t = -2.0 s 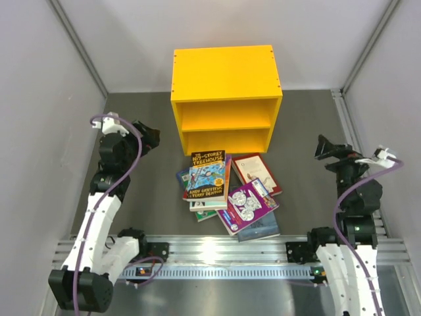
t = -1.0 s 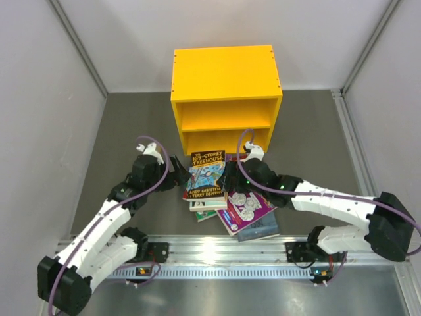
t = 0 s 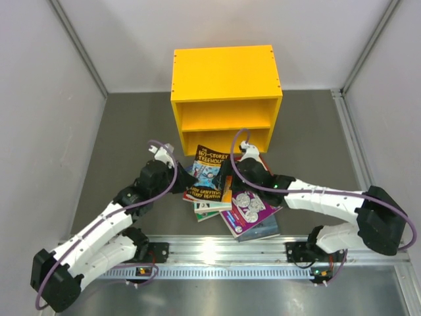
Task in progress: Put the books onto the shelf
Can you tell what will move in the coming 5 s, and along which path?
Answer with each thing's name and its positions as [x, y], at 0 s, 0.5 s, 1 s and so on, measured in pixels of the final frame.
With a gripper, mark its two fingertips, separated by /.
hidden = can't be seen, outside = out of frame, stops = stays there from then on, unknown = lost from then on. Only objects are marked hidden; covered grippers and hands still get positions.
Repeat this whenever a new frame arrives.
black Treehouse book: [208, 174] [214, 159] [219, 143] [208, 128] [207, 122] [207, 120] [207, 119] [207, 119] [203, 117] [198, 113] [194, 111]
robot's left gripper: [193, 180]/[196, 179] [196, 170]/[199, 169] [203, 148]/[205, 148] [194, 133]/[197, 132] [184, 125]/[200, 115] [183, 136]/[193, 131] [229, 152]/[229, 152] [250, 142]/[250, 142] [229, 129]/[229, 129] [214, 127]/[214, 127] [214, 128]/[214, 128]
robot's right gripper: [213, 181]/[234, 181] [237, 175]/[256, 176] [249, 176]/[269, 177] [244, 177]/[264, 178] [240, 178]/[261, 178] [239, 180]/[259, 181] [240, 183]/[259, 183] [244, 183]/[264, 184] stops

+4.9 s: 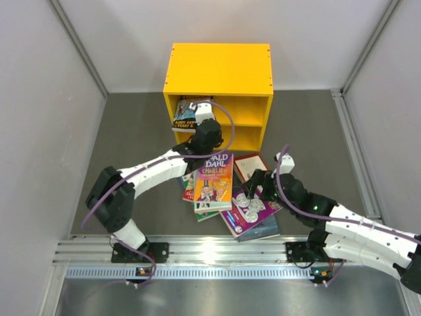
orange and purple Roald Dahl book: [214, 178] [214, 178] [214, 178] [214, 178] [214, 178] [214, 178] [214, 178] [214, 178] [216, 177] [227, 176] [238, 175]
pale teal book: [212, 186] [212, 186] [212, 186] [212, 186] [212, 186] [212, 186] [212, 186] [213, 186] [214, 185] [220, 186] [222, 187]
robot's left gripper: [214, 128]/[214, 128] [206, 131]/[206, 131] [195, 135]/[195, 135] [187, 133]/[187, 133] [186, 124]/[186, 124] [179, 136]/[179, 136] [178, 169]/[185, 166] [188, 179]/[194, 176] [192, 177]/[197, 175] [203, 177]/[208, 176] [195, 176]/[210, 172]
robot's right gripper: [242, 184]/[262, 184] [240, 186]/[260, 186] [240, 188]/[260, 188] [240, 187]/[260, 188] [240, 186]/[260, 187] [240, 187]/[259, 187] [223, 185]/[240, 184] [224, 182]/[233, 182] [225, 181]/[231, 180] [229, 177]/[233, 177] [244, 175]/[247, 175]

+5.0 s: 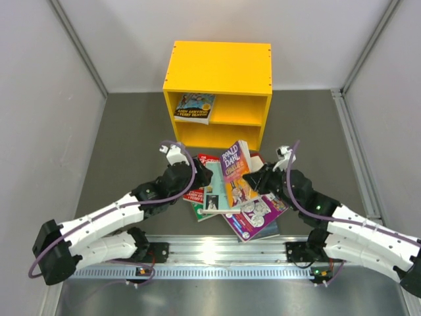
orange and purple Roald Dahl book: [239, 174] [232, 157] [219, 134] [213, 126] [215, 117] [201, 105] [195, 104] [198, 106] [203, 109] stops
robot's left gripper: [196, 176]/[211, 172] [204, 183]/[216, 180] [187, 183]/[199, 181] [177, 186]/[190, 185] [171, 190]/[185, 189] [169, 191]/[183, 189] [168, 190]/[182, 189] [168, 191]/[183, 189] stops
robot's right gripper: [245, 175]/[247, 175] [240, 161]/[242, 161] [227, 136]/[228, 136] [223, 129]/[223, 130] [226, 117]/[226, 118] [210, 100]/[211, 101] [206, 101]/[207, 103] [212, 97]/[219, 111] [222, 102]/[226, 106] [224, 110]/[224, 110] [219, 113]/[219, 113]

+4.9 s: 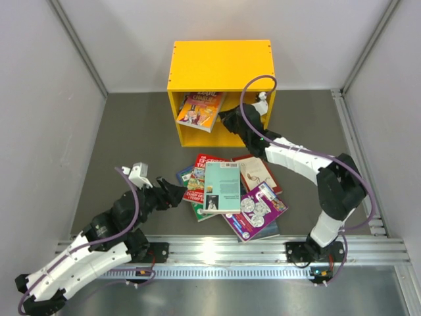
black Treehouse book: [196, 103] [193, 100] [190, 98] [187, 97] hidden hidden hidden hidden hidden hidden hidden
orange and purple Roald Dahl book: [202, 108] [196, 103] [191, 98] [187, 96] stops
pale teal book: [222, 187] [222, 187] [222, 187] [222, 187] [222, 187] [222, 187] [227, 186] [235, 183] [243, 181] [242, 181] [238, 182]
yellow shelf: [222, 93] [218, 91] [214, 88] stops
robot's left gripper: [171, 189]/[186, 187] [167, 189]/[182, 187] [168, 190]/[183, 188] [167, 190]/[183, 188] [169, 190]/[184, 188] [187, 194]/[202, 192] [200, 192]/[213, 190] [207, 190]/[220, 188] [210, 191]/[221, 188] [217, 194]/[227, 191] [222, 193]/[229, 191]
robot's right gripper: [220, 114]/[220, 114] [214, 108]/[214, 108] [209, 99]/[209, 100] [205, 98]/[207, 101] [228, 104]/[233, 108] [231, 168]/[246, 173] [226, 181]/[237, 185] [238, 183]/[240, 183] [256, 175]/[258, 176] [253, 172]/[254, 173] [249, 177]/[249, 178]

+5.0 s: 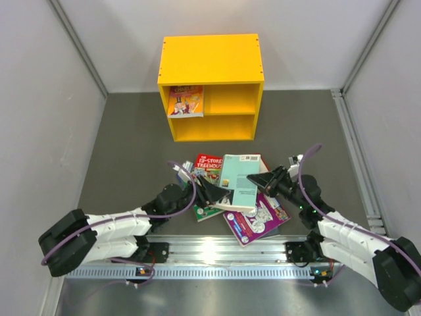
orange and purple Roald Dahl book: [186, 97] [186, 97] [186, 97] [188, 97] [189, 96] [189, 96] [192, 90] stops
pale teal book: [238, 182] [240, 178] [234, 142] [240, 128] [244, 115] [239, 107] [239, 100] [239, 99] [238, 99] [238, 99] [239, 93]
robot's left gripper: [223, 193]/[229, 191] [229, 192]/[231, 191] [224, 157]/[227, 156] [234, 141]/[237, 140] [228, 124]/[230, 122] [226, 119]/[227, 117] [233, 108]/[236, 104] [226, 115]/[236, 102] [223, 118]/[234, 105] [224, 118]/[236, 105] [224, 122]/[235, 109]
robot's right gripper: [249, 176]/[249, 177] [250, 173]/[250, 174] [261, 156]/[267, 159] [259, 165]/[267, 169] [259, 165]/[268, 170] [258, 166]/[267, 172] [258, 164]/[262, 167] [253, 147]/[253, 147] [243, 127]/[243, 127] [235, 126]/[235, 126] [233, 110]/[233, 110]

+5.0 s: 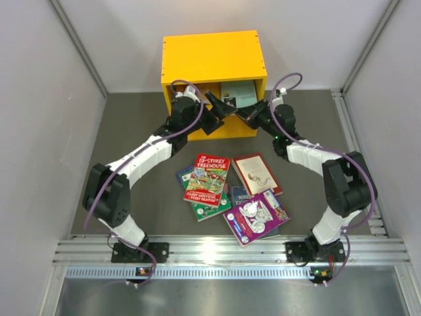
red Treehouse book: [207, 180] [207, 180] [207, 180] [207, 180] [201, 178] [200, 178] [208, 178] [221, 169] [226, 174] stops
robot's left gripper: [223, 122]/[235, 109] [222, 131]/[234, 121] [185, 160]/[202, 151] [183, 190]/[201, 182] [180, 189]/[199, 181] [182, 194]/[200, 186] [185, 181]/[202, 174] [191, 191]/[206, 184] [200, 192]/[208, 185] [202, 191]/[209, 184] [209, 189]/[213, 185]
robot's right gripper: [234, 110]/[234, 110] [236, 107]/[236, 107] [236, 115]/[241, 121] [219, 172]/[228, 176] [208, 179]/[216, 183] [213, 181]/[214, 181] [220, 178]/[221, 179] [230, 174]/[231, 174] [240, 171]/[241, 172] [238, 173]/[239, 174] [238, 175]/[239, 176]

